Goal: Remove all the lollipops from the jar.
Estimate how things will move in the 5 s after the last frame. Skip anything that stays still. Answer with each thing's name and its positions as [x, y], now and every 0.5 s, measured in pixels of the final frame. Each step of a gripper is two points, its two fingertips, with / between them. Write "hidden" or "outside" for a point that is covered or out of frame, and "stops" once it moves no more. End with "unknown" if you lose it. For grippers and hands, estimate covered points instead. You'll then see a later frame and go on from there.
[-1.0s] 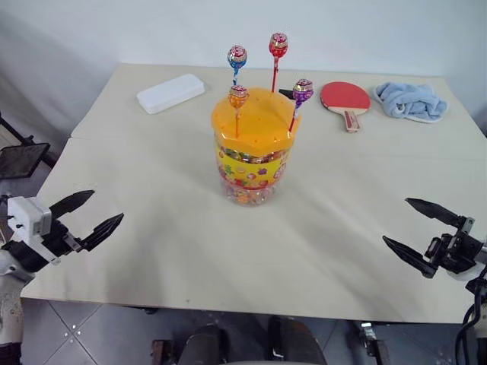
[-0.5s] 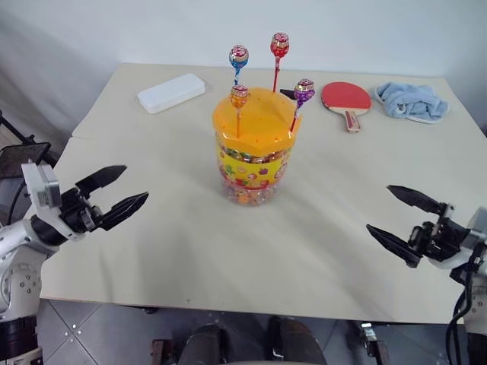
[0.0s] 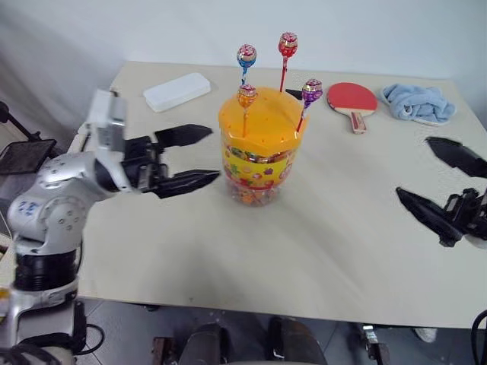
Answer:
orange lollipop: [247, 106] [237, 93] [233, 95] [229, 97] [181, 126] [89, 217] [92, 211] [88, 206] [95, 202] hidden hidden
blue lollipop: [246, 65] [244, 57] [241, 58] [237, 60] [234, 61] [237, 62] [227, 62] [225, 62] [233, 61] [233, 54] [195, 61]
purple lollipop: [309, 100] [300, 97] [298, 98] [297, 100] [291, 101] [293, 102] [285, 101] [284, 101] [292, 101] stops
red lollipop: [286, 56] [292, 54] [289, 55] [285, 55] [282, 55] [284, 56] [273, 56] [272, 55] [278, 54] [283, 53] [284, 53]
left gripper: [213, 132]/[221, 173] [262, 116]/[272, 146] [254, 113]/[261, 132] [245, 111]/[249, 119] [197, 137]/[200, 140] [99, 222]/[101, 224] [86, 222]/[97, 227] [103, 171]/[122, 186] [205, 72]/[217, 97] [243, 61]/[250, 74] [204, 68]/[207, 71]
right gripper: [425, 138]/[396, 189] [419, 137]/[386, 186] [415, 138]/[385, 187] [410, 138]/[383, 189] [391, 144]/[372, 196] [359, 168]/[350, 219] [372, 166]/[361, 215] [406, 145]/[386, 192] [426, 128]/[400, 174] [425, 136]/[397, 181] [411, 136]/[385, 181]

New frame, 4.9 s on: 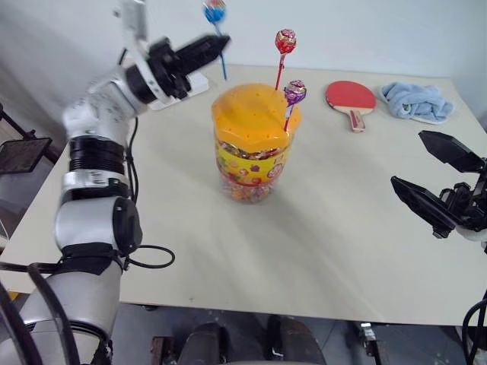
orange lollipop: hidden [93, 199] [97, 198] [92, 201] [87, 204] [83, 206] [81, 208] [85, 207] [85, 205] [84, 206] [82, 208]
blue lollipop: [218, 27] [107, 198] [113, 227] [117, 233] [117, 238] [113, 240] [112, 242] [116, 240] [115, 240] [114, 241] [112, 243]
purple lollipop: [293, 100] [295, 101] [298, 101] [293, 101] [288, 101] [285, 97] [384, 148] [389, 198] [390, 198] hidden hidden
red lollipop: [284, 53] [283, 54] [283, 56] [278, 55] [274, 54] [267, 54] [264, 55] [267, 53] [265, 52] [281, 62] [348, 119]
left gripper: [227, 36]/[231, 39] [111, 198]/[114, 202] [119, 226]/[123, 228] [126, 179]/[133, 200] [134, 142]/[145, 177] [134, 136]/[147, 176] [169, 157]/[177, 198] [171, 156]/[179, 197] [158, 144]/[169, 183] [150, 134]/[165, 170] [167, 150]/[177, 189]
right gripper: [419, 133]/[391, 178] [380, 146]/[363, 191] [356, 156]/[345, 202] [312, 132]/[299, 174] [274, 110]/[259, 143] [270, 112]/[268, 116] [377, 157]/[374, 159] [395, 192]/[388, 199] [386, 124]/[360, 146] [289, 79]/[268, 95] [350, 132]/[337, 142]

